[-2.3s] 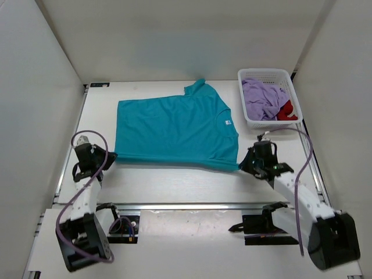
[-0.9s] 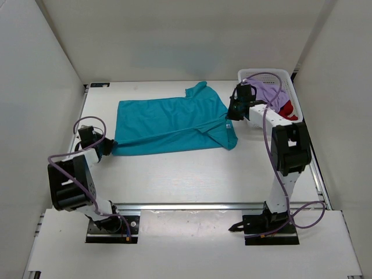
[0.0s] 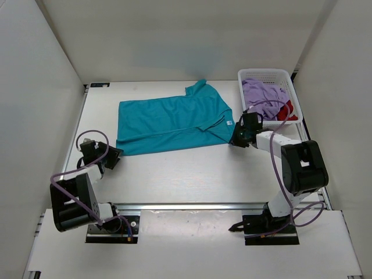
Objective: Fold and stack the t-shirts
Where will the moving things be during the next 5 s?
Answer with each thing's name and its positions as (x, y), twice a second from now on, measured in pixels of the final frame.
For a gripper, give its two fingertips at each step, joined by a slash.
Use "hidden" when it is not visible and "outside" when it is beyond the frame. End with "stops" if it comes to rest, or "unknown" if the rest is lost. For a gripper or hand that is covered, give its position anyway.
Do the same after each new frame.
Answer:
robot's left gripper: (118, 159)/(122, 150) (121, 153)/(121, 152) (121, 151)/(121, 150) (121, 151)/(121, 150) (120, 150)/(120, 149) (116, 149)/(117, 148) stops
robot's right gripper: (230, 142)/(232, 143) (230, 137)/(233, 138) (229, 135)/(229, 135) (230, 126)/(230, 126) (229, 127)/(232, 127) (230, 139)/(233, 140) (226, 140)/(229, 140) (229, 135)/(229, 135) (229, 132)/(229, 132) (228, 127)/(232, 127) (221, 137)/(221, 137)

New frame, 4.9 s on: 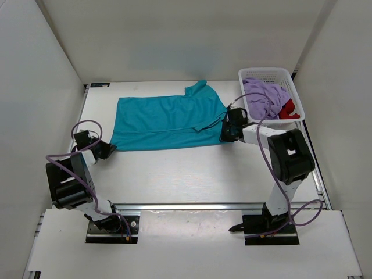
teal t-shirt: (173, 120) (179, 134) (184, 144) (184, 145) (183, 144) (182, 144) (181, 144) (176, 149) (174, 152) stops
robot's left gripper: (114, 148)/(115, 147) (118, 166)/(119, 165) (116, 153)/(119, 149) (177, 160)/(179, 160) (173, 166)/(175, 166) (171, 165)/(173, 165) (165, 162)/(166, 161) (149, 175)/(151, 174) (141, 126)/(144, 124) (113, 116)/(119, 112) (118, 122)/(121, 120)
robot's right gripper: (221, 139)/(221, 139) (229, 165)/(229, 165) (228, 156)/(229, 156) (211, 161)/(211, 161) (208, 156)/(208, 156) (198, 132)/(198, 132) (204, 156)/(204, 156) (204, 169)/(204, 169) (194, 136)/(196, 136) (199, 156)/(201, 156) (198, 154)/(200, 154)

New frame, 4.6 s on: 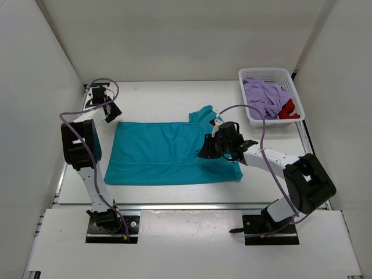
teal t-shirt: (174, 152) (174, 152) (174, 152) (174, 152) (174, 152) (174, 154) (173, 160) (173, 163) stops
robot's left gripper: (114, 118)/(120, 114) (119, 122)/(121, 121) (119, 124)/(119, 124) (119, 120)/(119, 120) (120, 120)/(120, 120) (113, 124)/(113, 124) (109, 131)/(109, 131) (109, 143)/(109, 143) (108, 141)/(110, 138) (131, 153)/(132, 152) (118, 159)/(118, 158)
robot's right gripper: (199, 155)/(201, 155) (198, 153)/(201, 153) (213, 111)/(218, 111) (207, 105)/(212, 106) (209, 108)/(209, 108) (219, 115)/(219, 115) (225, 141)/(225, 141) (228, 161)/(228, 161) (226, 164)/(226, 164) (206, 154)/(206, 154) (225, 172)/(227, 172)

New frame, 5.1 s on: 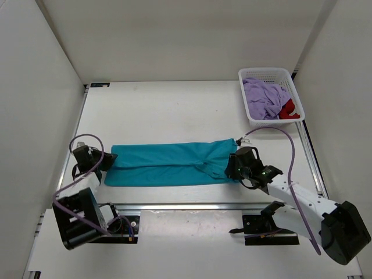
teal t-shirt: (173, 164) (174, 164) (174, 164) (174, 164) (174, 164) (170, 163) (169, 163) (169, 163) (169, 163) (167, 159) (163, 146)
robot's left gripper: (116, 156)/(116, 155) (129, 149)/(130, 148) (133, 152)/(134, 151) (149, 140)/(150, 139) (149, 148)/(150, 148) (139, 151)/(140, 150) (152, 147)/(153, 146) (184, 155)/(185, 155) (180, 152)/(181, 151) (181, 150)/(182, 149) (174, 150)/(176, 149)
robot's right gripper: (226, 171)/(229, 171) (209, 157)/(209, 157) (197, 170)/(197, 170) (204, 158)/(204, 158) (231, 150)/(234, 151) (234, 149)/(234, 149) (219, 149)/(219, 149) (213, 171)/(213, 171) (213, 178)/(213, 178) (210, 158)/(210, 158) (192, 110)/(192, 110)

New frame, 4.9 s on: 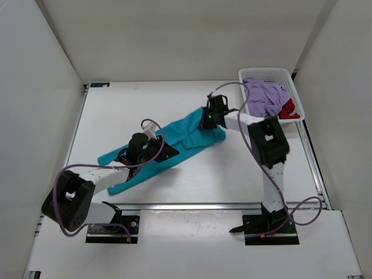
teal t-shirt: (163, 149) (165, 137) (166, 133) (166, 133) (190, 138) (193, 138) (194, 138) (194, 138) (194, 139) (193, 145) (193, 138)
robot's left gripper: (177, 152)/(179, 152) (166, 154)/(169, 152) (158, 151)/(162, 149) (155, 151)/(158, 149) (166, 160)/(170, 158) (168, 177)/(175, 176) (171, 181)/(178, 181) (174, 183)/(180, 183) (176, 186)/(181, 187) (170, 194)/(170, 194) (172, 157)/(172, 157)
robot's right gripper: (199, 127)/(199, 127) (196, 92)/(201, 93) (178, 162)/(182, 161) (168, 156)/(168, 156) (209, 152)/(212, 153) (207, 162)/(207, 162) (204, 182)/(204, 182) (217, 176)/(220, 176) (218, 184)/(219, 185) (214, 197)/(214, 197) (215, 158)/(215, 158)

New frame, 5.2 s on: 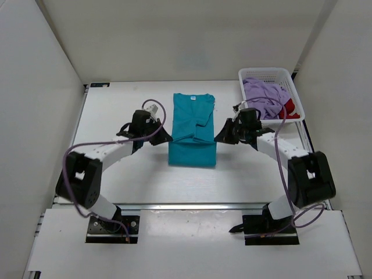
teal t-shirt: (193, 131) (193, 125) (193, 124) (193, 124) (192, 126) (192, 126) (191, 127) (191, 128) (191, 146) (192, 148) (193, 137)
robot's left gripper: (171, 139)/(171, 139) (171, 129)/(171, 129) (171, 130)/(178, 126) (176, 151)/(182, 149) (174, 155)/(181, 152) (162, 156)/(171, 153) (165, 158)/(173, 156) (171, 157)/(171, 157) (165, 176)/(165, 176) (164, 138)/(164, 138) (174, 117)/(175, 117)
robot's right gripper: (215, 139)/(215, 139) (214, 129)/(214, 129) (212, 122)/(217, 123) (193, 137)/(193, 137) (190, 121)/(190, 121) (206, 141)/(206, 141) (212, 155)/(215, 156) (211, 157)/(212, 157) (205, 183)/(205, 183) (207, 147)/(207, 147) (217, 129)/(217, 129)

